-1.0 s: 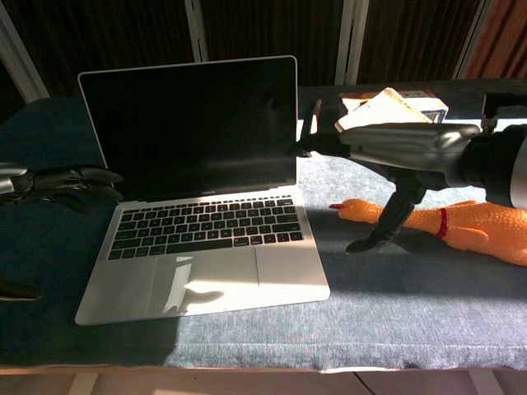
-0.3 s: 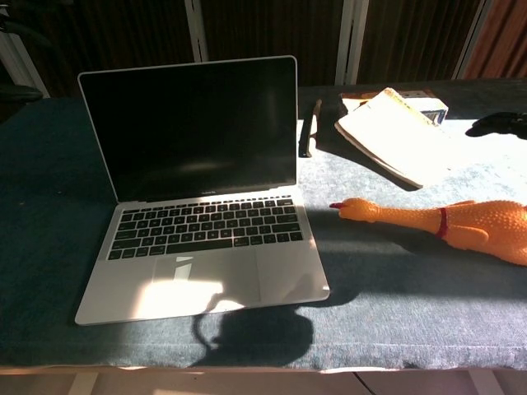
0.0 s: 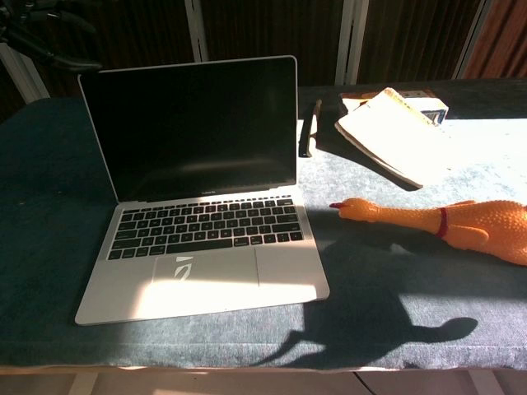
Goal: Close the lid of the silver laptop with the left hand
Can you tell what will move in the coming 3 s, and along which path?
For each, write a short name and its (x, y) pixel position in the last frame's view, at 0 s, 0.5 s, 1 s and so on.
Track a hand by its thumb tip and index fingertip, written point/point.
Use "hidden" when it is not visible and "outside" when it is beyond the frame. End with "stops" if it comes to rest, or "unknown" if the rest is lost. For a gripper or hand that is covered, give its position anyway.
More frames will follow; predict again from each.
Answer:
silver laptop: (202, 191) (202, 191) (200, 193) (197, 228) (199, 260) (204, 269) (208, 269)
left robot hand: (101, 67)/(95, 30) (147, 91)/(163, 28) (146, 100)/(166, 37) (131, 153)/(169, 95) (113, 239)/(170, 183) (111, 302)/(169, 241) (118, 332)/(177, 266)

